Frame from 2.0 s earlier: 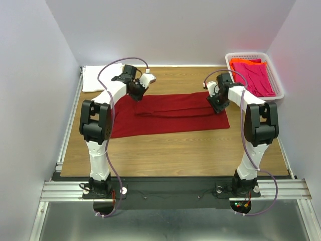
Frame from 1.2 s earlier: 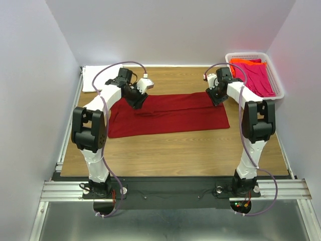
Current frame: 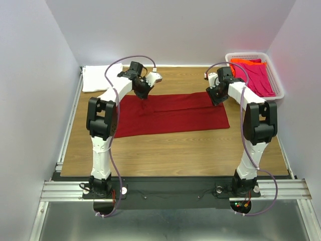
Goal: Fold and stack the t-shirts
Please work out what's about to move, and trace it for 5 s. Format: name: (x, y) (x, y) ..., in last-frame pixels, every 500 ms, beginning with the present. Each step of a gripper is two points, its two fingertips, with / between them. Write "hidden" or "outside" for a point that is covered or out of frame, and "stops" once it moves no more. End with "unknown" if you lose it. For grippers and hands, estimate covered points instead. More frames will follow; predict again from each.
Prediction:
robot's left gripper: (147, 98)/(147, 98) (134, 92)/(139, 95) (123, 91)/(127, 93) (125, 96)/(130, 98) (129, 96)/(129, 96) (127, 97)/(129, 98) (125, 97)/(129, 98) (127, 95)/(130, 96) (126, 96)/(130, 97) (129, 96)/(129, 97) (128, 98)/(128, 98)
robot's right gripper: (213, 104)/(217, 102) (198, 95)/(201, 93) (162, 97)/(166, 97) (152, 102)/(156, 102) (150, 103)/(153, 103) stops

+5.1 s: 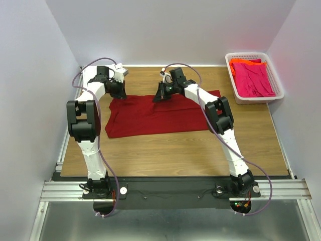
dark red t-shirt: (167, 114) (167, 114) (167, 114) (167, 114) (168, 114) (169, 121) (164, 132) (163, 132) (163, 132) (162, 127) (162, 117)
robot's left gripper: (127, 97)/(127, 97) (123, 97)/(123, 97) (119, 99)/(123, 100) (126, 109)/(129, 111) (130, 113)/(134, 114) (143, 90)/(147, 92) (141, 97)/(146, 99) (145, 96)/(149, 98) (144, 95)/(149, 97) (144, 102)/(148, 103) (145, 89)/(149, 90)
robot's right gripper: (152, 102)/(152, 102) (154, 101)/(154, 101) (156, 100)/(161, 99) (193, 99)/(195, 98) (199, 115)/(199, 115) (184, 144)/(185, 144) (184, 133)/(185, 133) (175, 138)/(176, 138) (169, 98)/(170, 98) (173, 98)/(173, 98) (174, 87)/(175, 87)

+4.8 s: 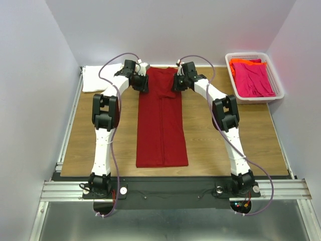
dark red t-shirt: (161, 118) (162, 114) (162, 114) (162, 114) (162, 114) (162, 114) (162, 114) (162, 114) (162, 110) (162, 104) (162, 98)
robot's left gripper: (145, 91)/(149, 91) (143, 87)/(150, 89) (118, 54)/(132, 68) (134, 130)/(136, 144) (142, 154)/(140, 162) (143, 153)/(141, 160) (143, 160)/(141, 165) (143, 160)/(143, 160) (143, 151)/(143, 151) (144, 126)/(144, 126) (144, 104)/(144, 104)
robot's right gripper: (173, 90)/(174, 90) (170, 86)/(177, 85) (181, 73)/(194, 63) (188, 149)/(190, 136) (184, 163)/(183, 156) (182, 165)/(181, 159) (179, 159)/(179, 159) (183, 159)/(183, 159) (185, 151)/(185, 151) (184, 125)/(184, 125) (181, 106)/(181, 106)

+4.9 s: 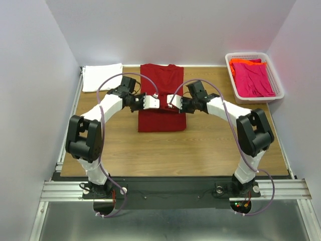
dark red t-shirt: (162, 98) (161, 96) (161, 94) (161, 93) (161, 93) (161, 93) (161, 93) (161, 93) (161, 93) (161, 90) (165, 112)
robot's left gripper: (144, 106)/(144, 106) (145, 94)/(145, 94) (143, 94)/(143, 94) (139, 85)/(140, 96) (139, 100)/(140, 110) (143, 112)/(143, 120) (143, 116)/(143, 122) (142, 117)/(142, 123) (142, 122)/(141, 124) (142, 109)/(142, 109) (145, 135)/(145, 135)
robot's right gripper: (181, 109)/(181, 109) (180, 99)/(180, 99) (179, 94)/(179, 94) (179, 96)/(180, 88) (178, 110)/(178, 105) (175, 118)/(175, 114) (178, 122)/(178, 118) (178, 122)/(178, 117) (178, 123)/(178, 122) (180, 113)/(180, 113) (190, 128)/(190, 128)

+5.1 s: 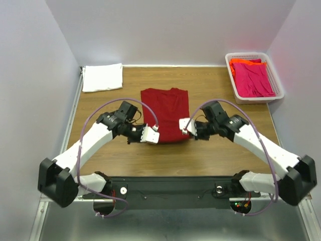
dark red t-shirt: (166, 115) (169, 123) (167, 121) (168, 134) (168, 142) (168, 142) (168, 142) (168, 142) (168, 141) (168, 136) (168, 137)
robot's left gripper: (145, 141)/(145, 141) (146, 132)/(146, 132) (147, 109)/(147, 109) (147, 126)/(147, 126) (149, 123)/(149, 130) (169, 125)/(168, 132) (171, 130)/(171, 132) (170, 133)/(170, 133) (170, 124)/(170, 124) (170, 118)/(170, 118) (169, 123)/(169, 123)
robot's right gripper: (191, 135)/(191, 135) (192, 129)/(192, 129) (188, 114)/(188, 114) (189, 128)/(189, 128) (185, 120)/(186, 116) (172, 118)/(173, 117) (168, 120)/(169, 119) (167, 122)/(168, 122) (167, 126)/(168, 125) (167, 123)/(168, 123) (166, 112)/(166, 111)

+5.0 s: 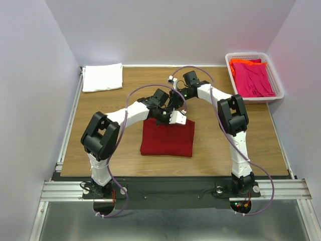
dark red t-shirt: (168, 137) (168, 136) (168, 134) (168, 134) (168, 134) (168, 134) (168, 133) (169, 130) (170, 128) (173, 127) (173, 124)
robot's left gripper: (169, 123)/(169, 123) (169, 117)/(169, 117) (170, 112)/(170, 112) (169, 118)/(169, 119) (153, 101)/(153, 106) (149, 112)/(150, 116) (149, 116)/(150, 118) (149, 114)/(149, 114) (151, 107)/(151, 107) (153, 112)/(153, 112) (150, 109)/(150, 109)
robot's right gripper: (166, 110)/(166, 110) (165, 124)/(165, 123) (166, 124)/(166, 123) (172, 108)/(174, 105) (187, 105)/(190, 102) (184, 117)/(187, 115) (183, 123)/(185, 122) (186, 119)/(186, 119) (192, 118)/(192, 118) (190, 110)/(190, 110) (191, 110)/(191, 110)

